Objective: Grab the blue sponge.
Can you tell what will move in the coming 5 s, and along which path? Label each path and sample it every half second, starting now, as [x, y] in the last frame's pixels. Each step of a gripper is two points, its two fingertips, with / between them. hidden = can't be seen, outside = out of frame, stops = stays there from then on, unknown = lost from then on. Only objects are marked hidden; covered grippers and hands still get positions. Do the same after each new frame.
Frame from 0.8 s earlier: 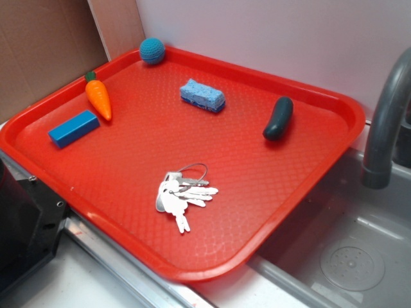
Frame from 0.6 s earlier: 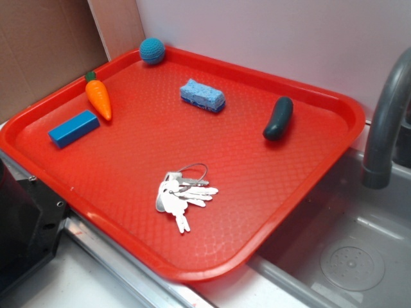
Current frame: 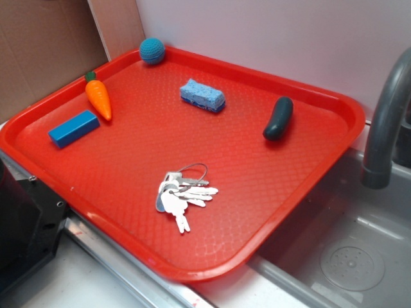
blue sponge: [202, 96] [202, 96] [202, 96] [202, 96] [202, 96] [202, 96] [202, 96] [202, 96] [202, 96] [207, 89] [213, 92]
black robot gripper: outside outside outside [148, 58]/[181, 35] [144, 61]/[178, 35] [149, 64]/[184, 33] [162, 74]/[195, 45] [176, 82]/[205, 58] [167, 98]/[195, 78] [173, 108]/[197, 85] [181, 107]/[203, 86]

